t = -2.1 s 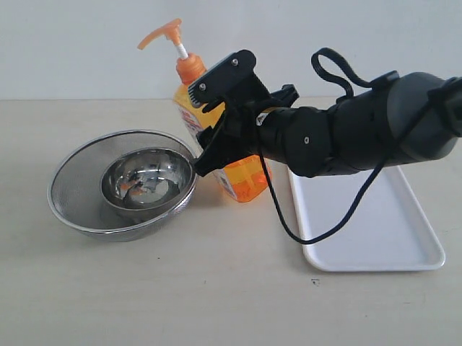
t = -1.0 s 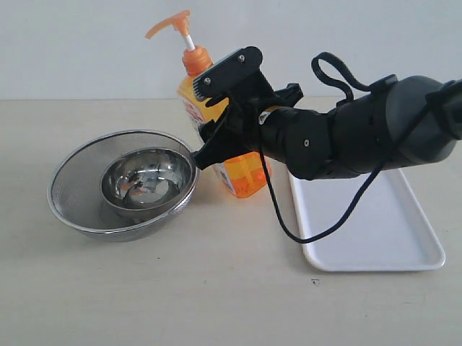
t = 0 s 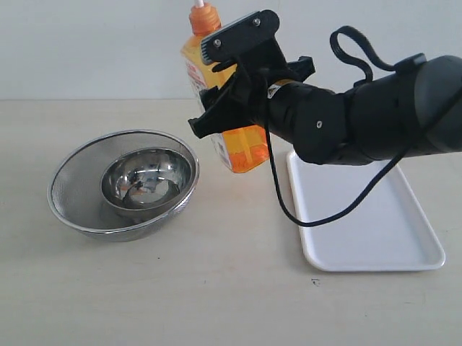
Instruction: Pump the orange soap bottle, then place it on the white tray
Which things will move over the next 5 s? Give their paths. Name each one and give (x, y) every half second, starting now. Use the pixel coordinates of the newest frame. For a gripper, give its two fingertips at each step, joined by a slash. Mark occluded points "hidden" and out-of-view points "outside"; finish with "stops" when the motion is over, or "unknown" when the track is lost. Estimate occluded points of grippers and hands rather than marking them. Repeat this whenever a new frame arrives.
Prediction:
orange soap pump bottle: (222, 92) (235, 84) (247, 73) (262, 71) (283, 59) (306, 48) (332, 53) (371, 59) (391, 68) (398, 82) (377, 93)
robot's right gripper: (202, 93)/(240, 71) (212, 88)/(251, 68) (224, 65)/(266, 45) (245, 61)/(289, 43) (260, 47)/(306, 31) (274, 37)/(321, 19) (298, 27)/(345, 11) (338, 41)/(390, 26) (366, 53)/(422, 40) (373, 57)/(429, 51) (354, 73)/(407, 64)

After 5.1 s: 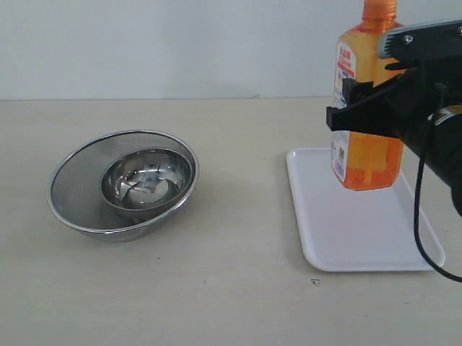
orange soap pump bottle: (371, 95) (357, 107) (363, 106) (372, 116) (361, 130) (362, 130) (362, 130) (362, 130) (363, 129) (371, 139) (369, 139)
robot's right gripper: (345, 82)/(396, 72) (332, 99)/(380, 89) (342, 92)/(391, 85) (348, 103)/(397, 97) (336, 120)/(383, 114) (336, 120)/(382, 114) (337, 120)/(383, 114) (337, 120)/(383, 114) (338, 120)/(384, 114) (341, 111)/(416, 112) (318, 113)/(392, 104)

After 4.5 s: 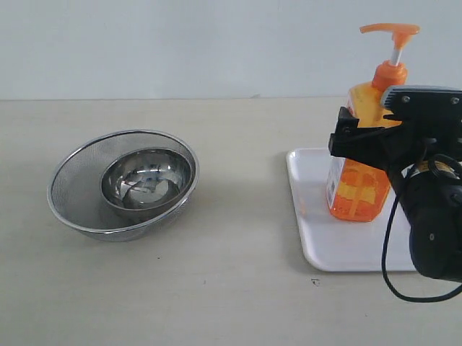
robot's right gripper: (341, 111)/(416, 112) (318, 113)/(392, 104) (317, 112)/(391, 100) (319, 113)/(393, 100) (320, 112)/(394, 97) (328, 80)/(410, 61) (328, 59)/(415, 34) (339, 26)/outside outside outside outside

